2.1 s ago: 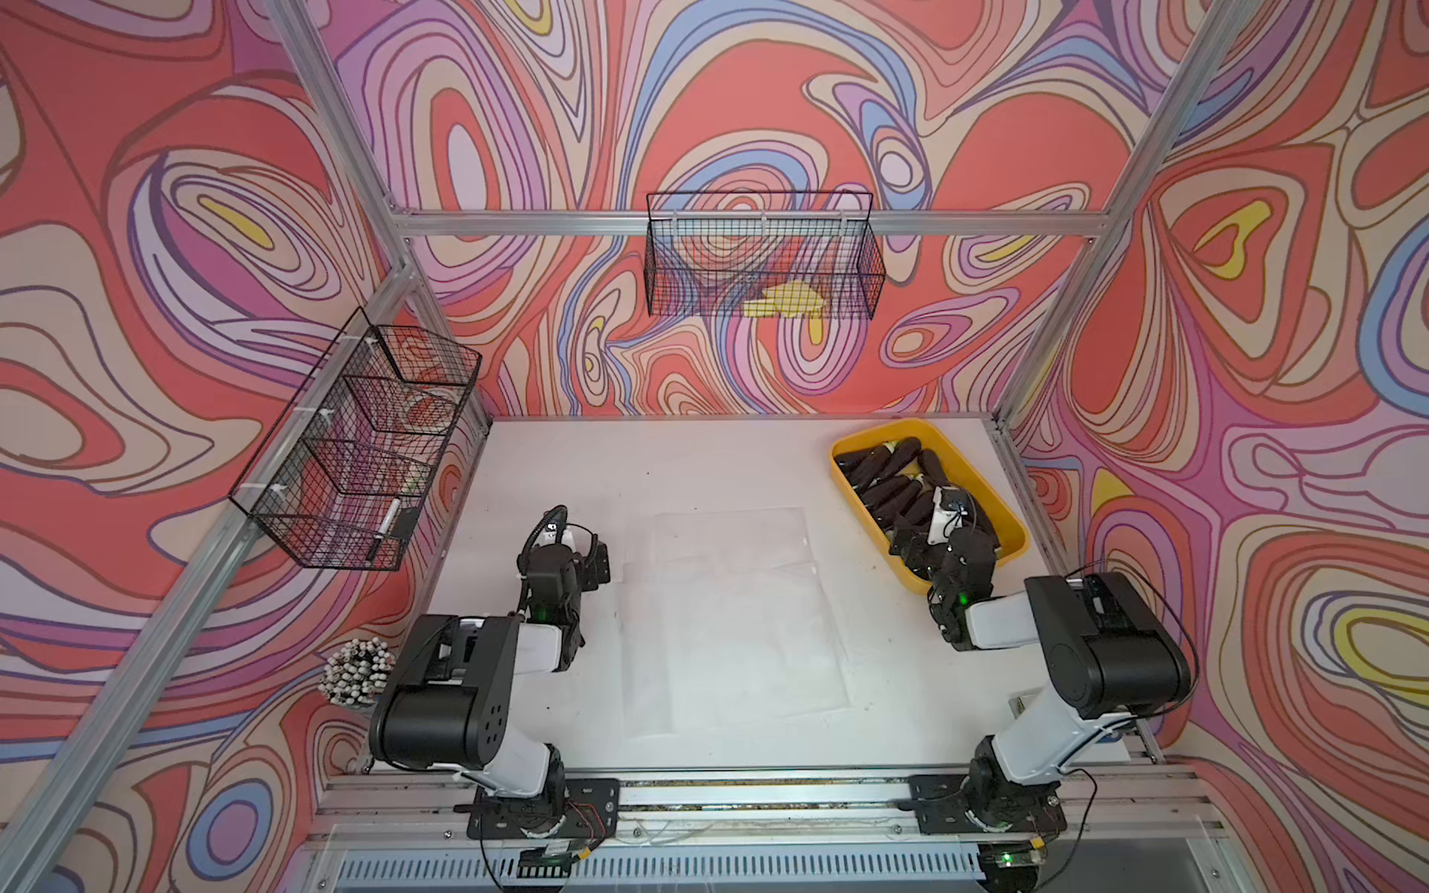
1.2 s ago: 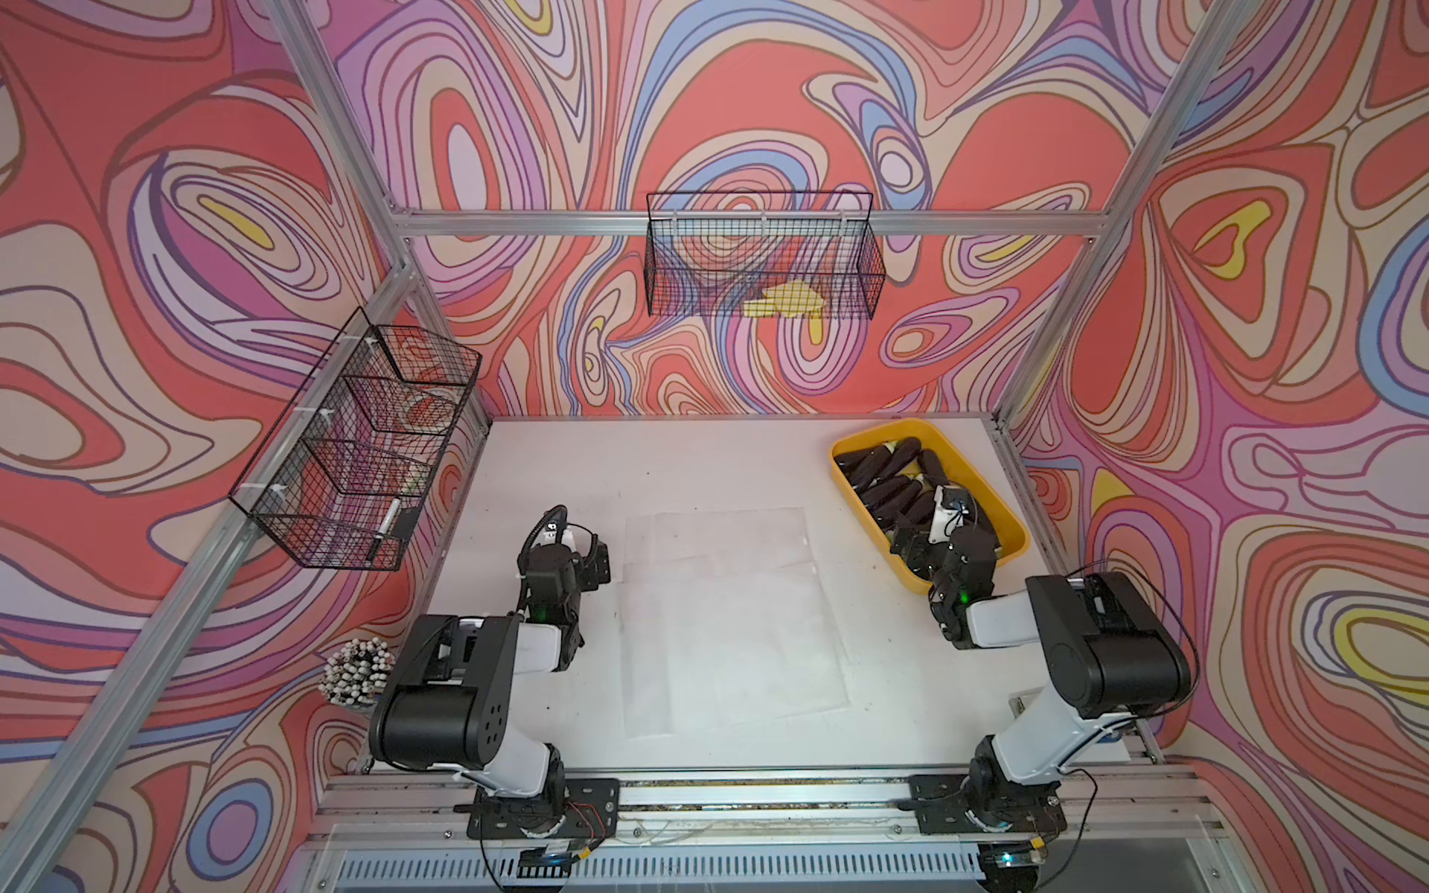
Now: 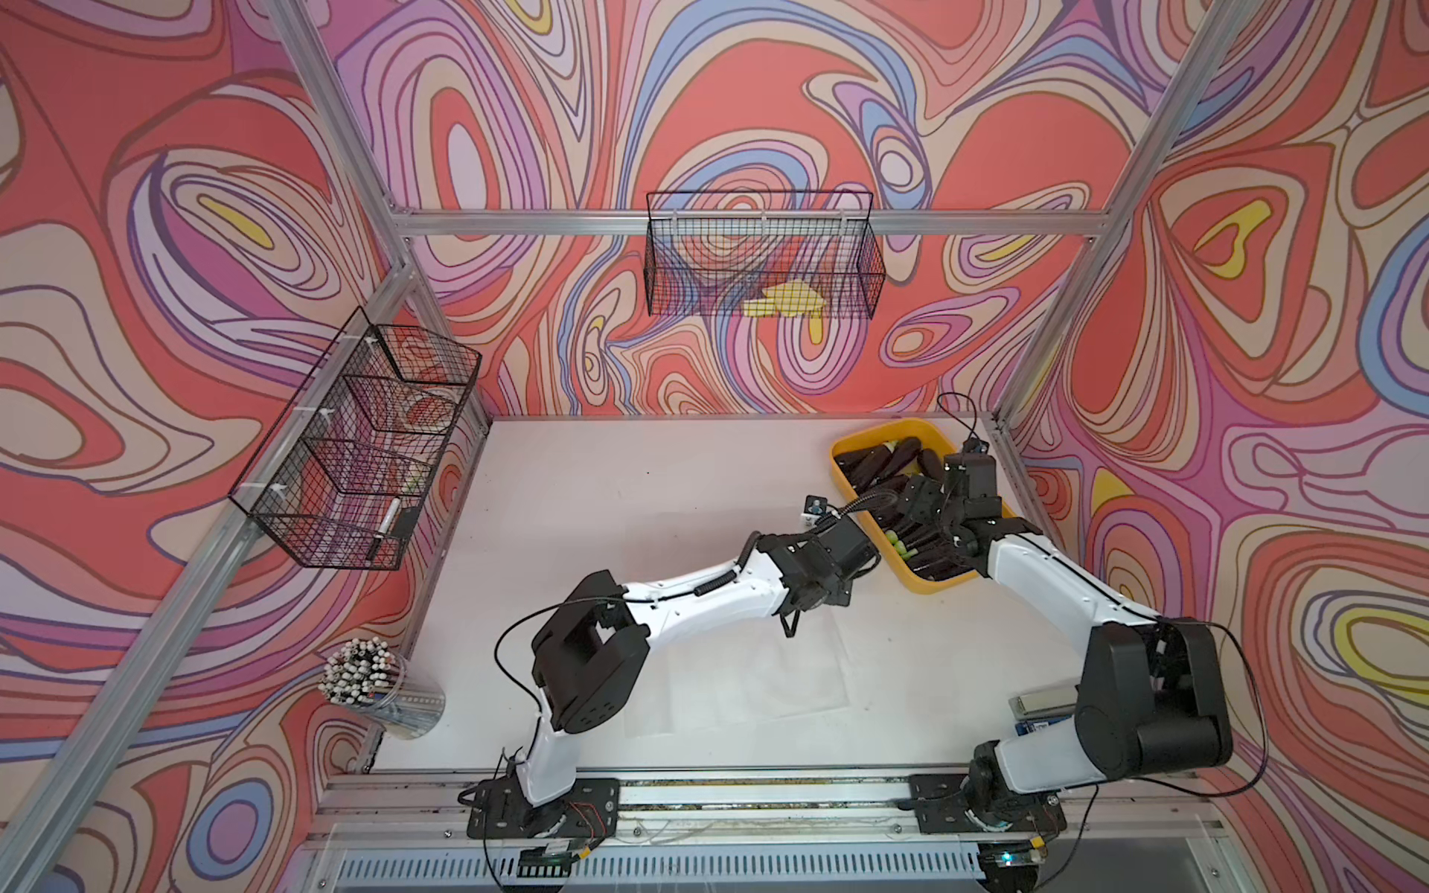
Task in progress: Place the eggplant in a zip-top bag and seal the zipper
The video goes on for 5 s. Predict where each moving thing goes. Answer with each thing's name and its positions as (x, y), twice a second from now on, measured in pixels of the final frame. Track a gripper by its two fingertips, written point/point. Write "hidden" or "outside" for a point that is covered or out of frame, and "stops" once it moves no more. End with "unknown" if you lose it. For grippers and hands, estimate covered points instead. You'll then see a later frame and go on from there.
robot's left gripper: (779, 570)/(834, 579) (804, 638)/(846, 645) (807, 631)/(835, 634) (809, 635)/(825, 636) (814, 634)/(814, 634) (790, 613)/(790, 612) (789, 559)/(790, 559) (790, 587)/(803, 588) (786, 582)/(802, 580) (793, 570)/(808, 567) (794, 573)/(806, 571)
robot's right gripper: (911, 489)/(958, 507) (921, 493)/(964, 513) (925, 486)/(967, 505) (905, 489)/(947, 505) (881, 504)/(924, 515) (834, 552)/(864, 560) (799, 551)/(821, 563) (812, 584)/(837, 594) stops

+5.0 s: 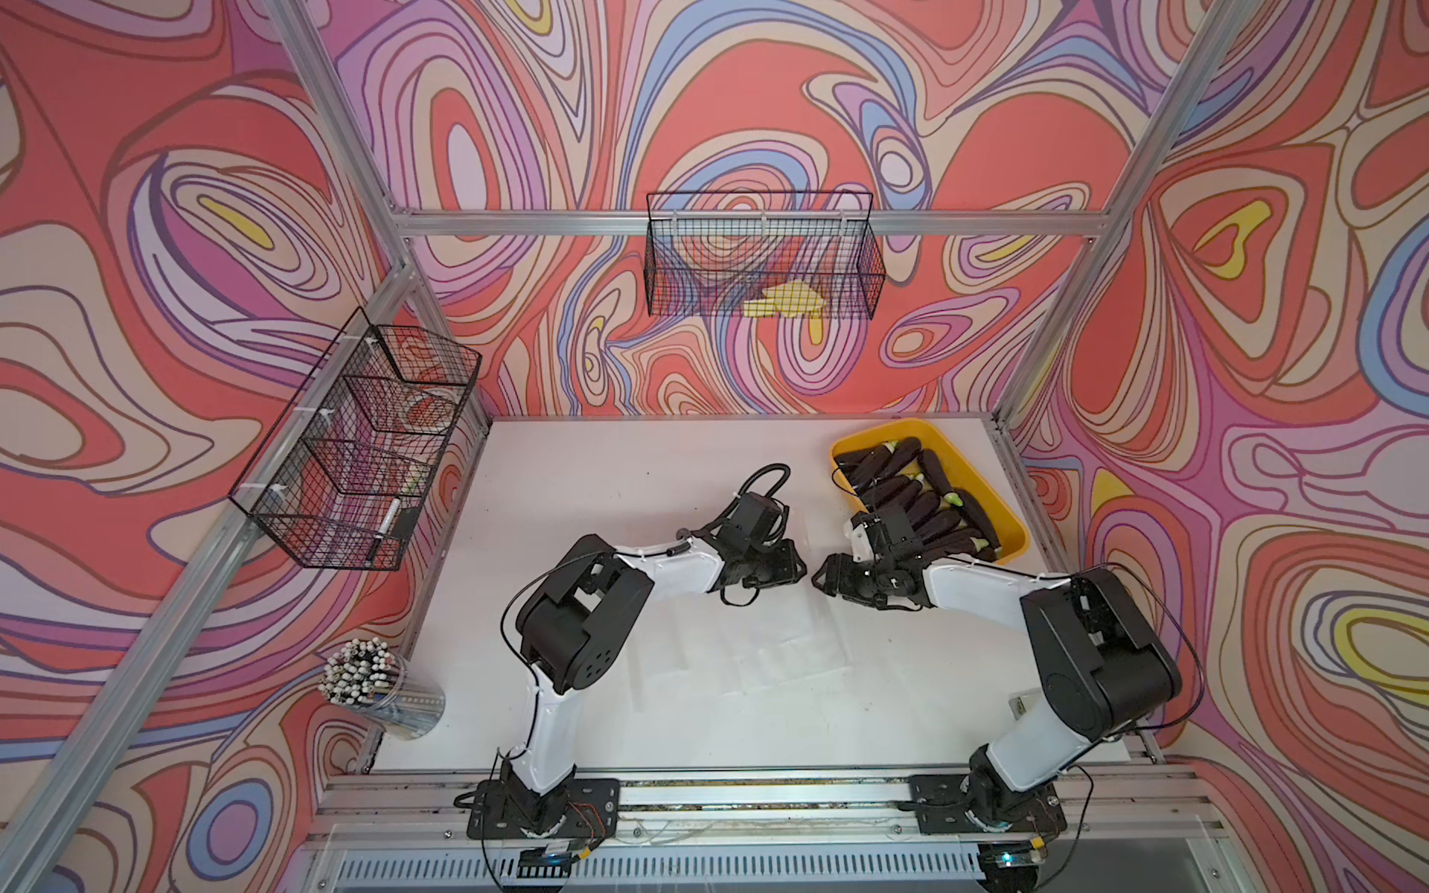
robot's left gripper: (794, 573)/(806, 571) (796, 577)/(806, 575) (805, 578)/(806, 578) (807, 583)/(807, 583) (802, 582)/(802, 582) (804, 583)/(804, 583) (793, 582)/(793, 582) (768, 584)/(789, 583) (779, 590)/(785, 589) (753, 553)/(753, 553) (735, 547)/(735, 547)
robot's right gripper: (813, 582)/(837, 590) (812, 582)/(837, 589) (821, 583)/(847, 590) (807, 549)/(824, 556) (801, 565)/(817, 571) (801, 564)/(818, 570) (808, 579)/(808, 579) (791, 580)/(791, 580) (792, 578)/(792, 579) (788, 568)/(789, 568) (760, 566)/(762, 567)

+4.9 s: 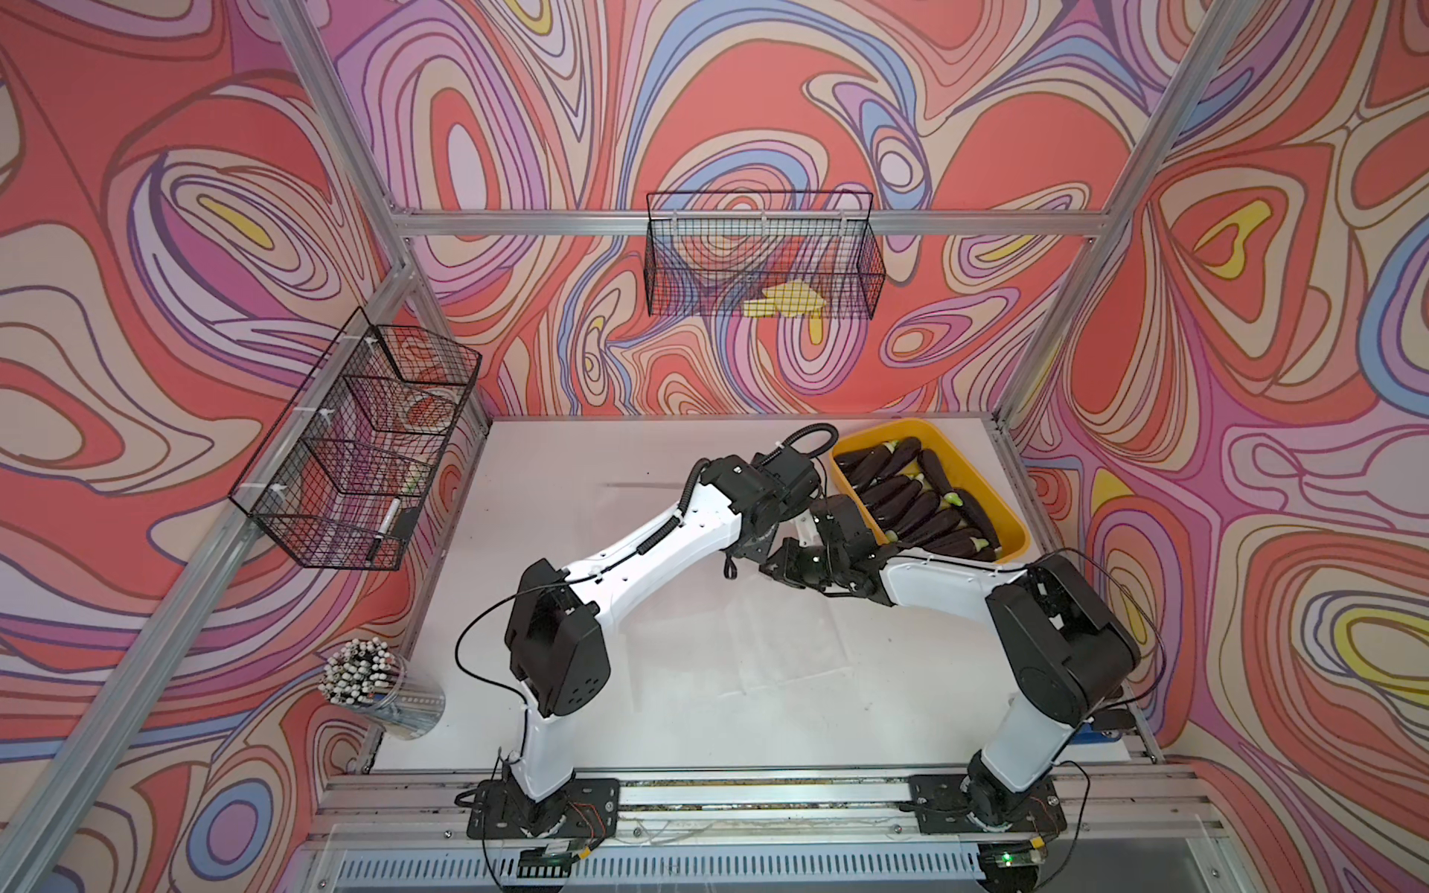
dark purple eggplant: (869, 467) (869, 467) (869, 466) (869, 462) (870, 462) (870, 462) (857, 464) (814, 500) (803, 528) (798, 547) (788, 556)
robot's left gripper: (729, 538)/(729, 538) (749, 561)/(749, 561) (765, 558)/(765, 558) (772, 550)/(772, 550) (774, 547)/(774, 547) stops
robot's right gripper: (761, 567)/(761, 567) (770, 564)/(787, 571) (852, 471)/(877, 486) (855, 450)/(876, 467) (858, 451)/(876, 465) (866, 458)/(879, 468) (847, 452)/(859, 461) (806, 490)/(818, 496) (795, 519)/(807, 521) (791, 546)/(803, 550) (773, 543)/(789, 550)

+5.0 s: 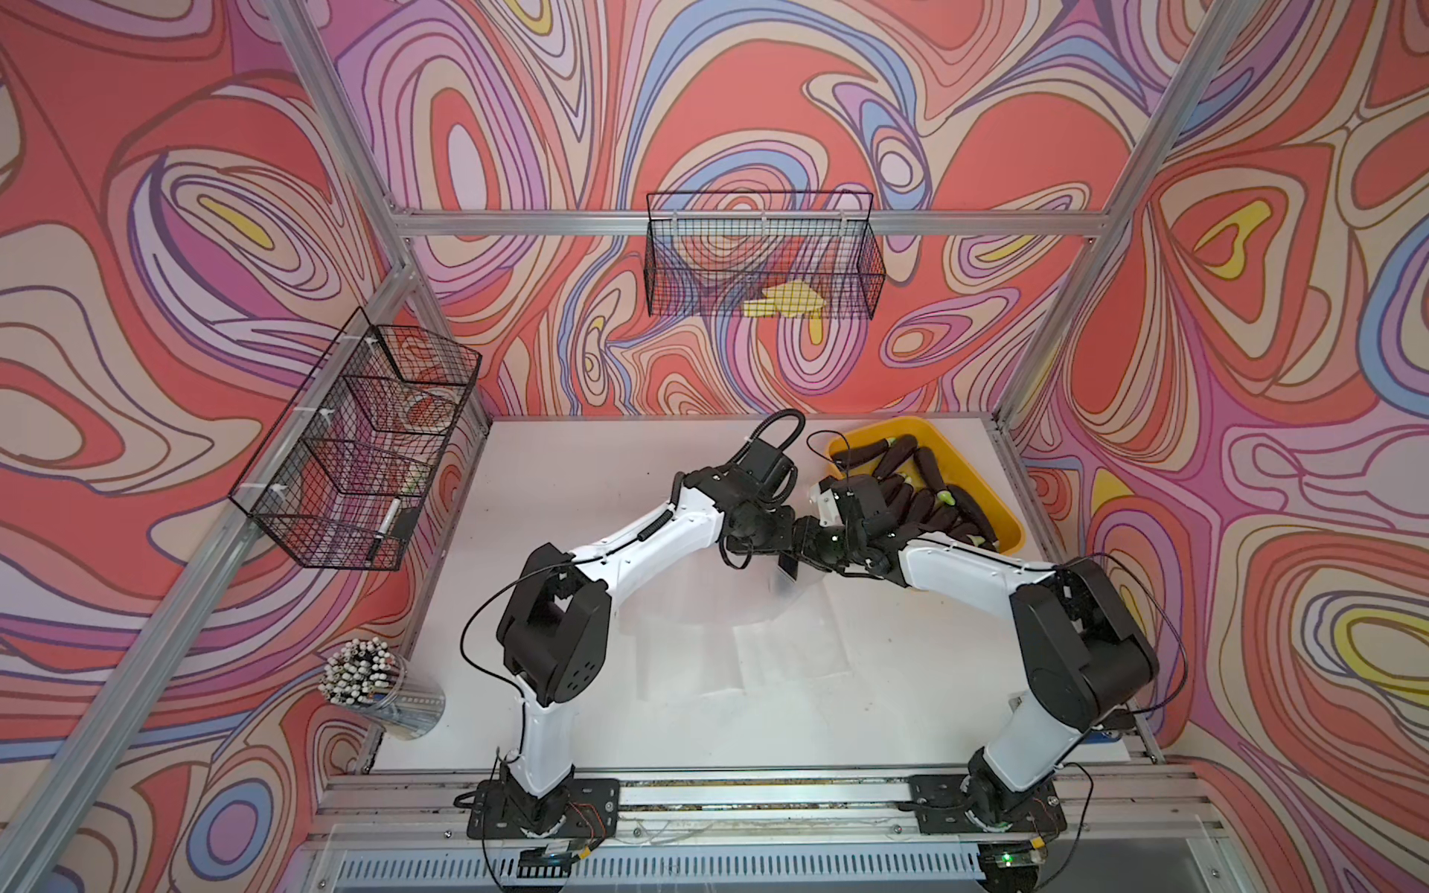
dark purple eggplant: (788, 556) (764, 576) (768, 580) stops
dark purple eggplant: (884, 489) hidden (884, 489) (884, 489) (884, 487) (882, 487) (886, 472) (835, 481) (816, 522) (808, 542) (809, 556)
robot's right gripper: (773, 543)/(789, 550) (800, 517)/(829, 531) (884, 477)/(907, 492) (858, 474)/(881, 488) (866, 486)/(892, 502) (865, 495)/(882, 507) (880, 478)/(899, 490) (825, 480)/(843, 490) (805, 542)/(822, 548) (792, 563)/(810, 567) (805, 562)/(824, 564)

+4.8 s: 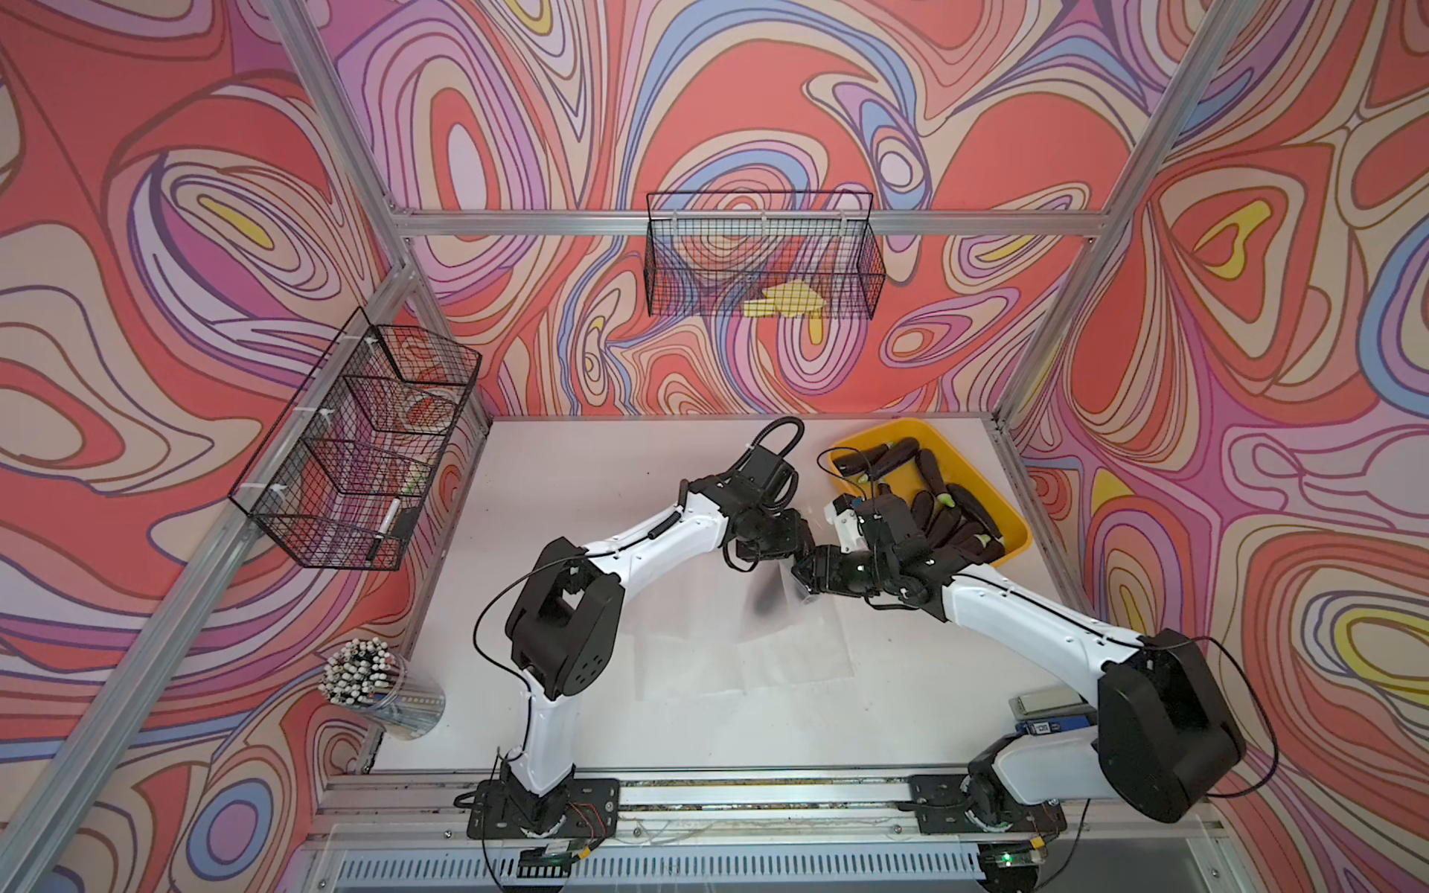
dark purple eggplant: (804, 554) (817, 560) (817, 565) (816, 571) (814, 574) (808, 560) (795, 553) (773, 566) stops
robot's right gripper: (795, 571)/(813, 575) (806, 578)/(825, 580) (810, 583)/(828, 582) (807, 593)/(825, 590) (806, 591)/(823, 587) (806, 595)/(823, 594) (786, 558)/(814, 564) (875, 460)/(903, 475) (873, 503)/(901, 513) (878, 509)/(896, 514) (887, 472)/(905, 480)

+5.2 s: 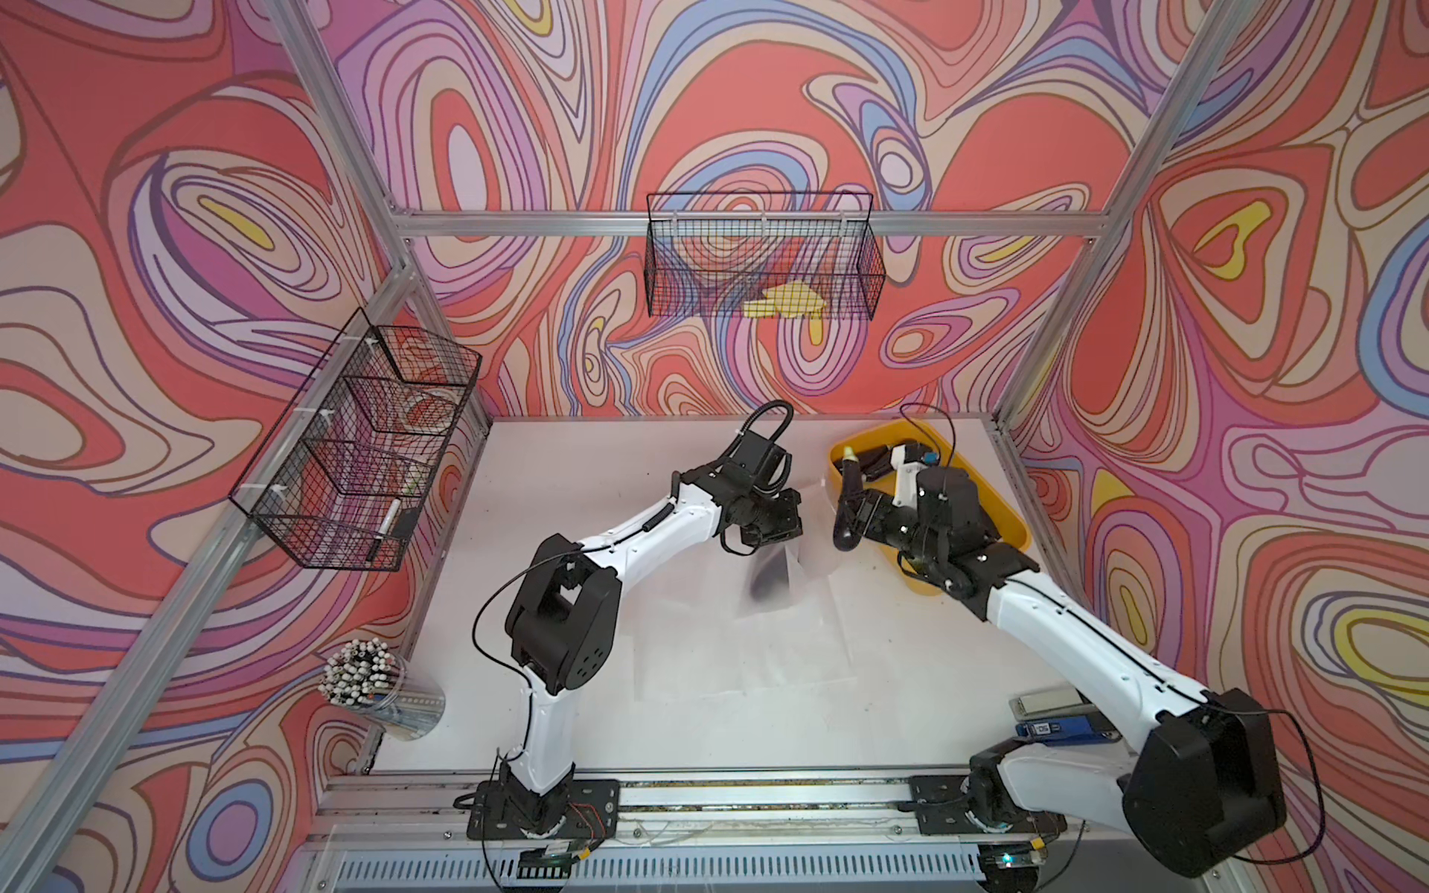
dark purple eggplant: (766, 569) (766, 569) (761, 566) (757, 563) stops
dark purple eggplant: (849, 500) (826, 538) (821, 539) (815, 540) (817, 551) (815, 556) (815, 551) (817, 551) (838, 512) (836, 561) (825, 563)
robot's right gripper: (840, 499)/(857, 505) (819, 537)/(835, 543) (813, 550)/(828, 554) (809, 539)/(824, 543) (811, 553)/(826, 553) (806, 556)/(822, 557) (805, 557)/(820, 555) (801, 559)/(816, 558) (832, 505)/(842, 510) (832, 564)/(838, 574) (818, 562)/(826, 576)

